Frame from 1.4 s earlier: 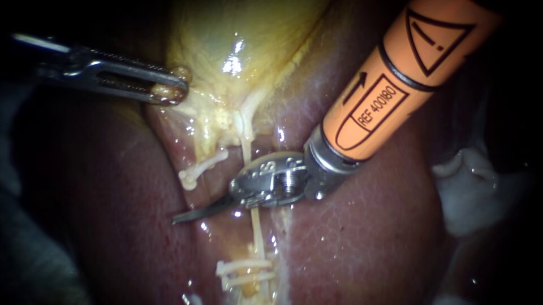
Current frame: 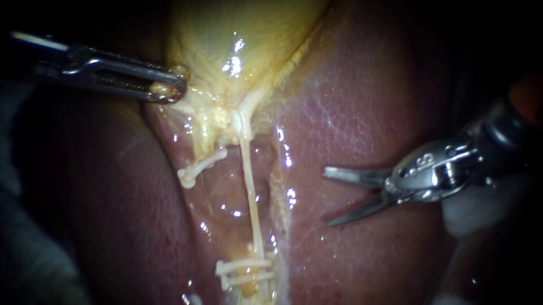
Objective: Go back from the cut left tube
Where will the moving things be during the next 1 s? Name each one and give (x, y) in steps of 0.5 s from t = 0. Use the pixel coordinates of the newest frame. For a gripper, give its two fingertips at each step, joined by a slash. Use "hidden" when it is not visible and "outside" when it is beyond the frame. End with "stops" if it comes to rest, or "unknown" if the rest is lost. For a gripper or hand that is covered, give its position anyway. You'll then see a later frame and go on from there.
yellow-green gallbladder: (241, 61) (246, 64) (254, 69)
left gripper: (186, 83)/(181, 97) (194, 89)/(187, 103) (214, 99)/(206, 113)
right gripper: (325, 172)/(327, 225) (344, 152)/(345, 205) (344, 152)/(345, 206)

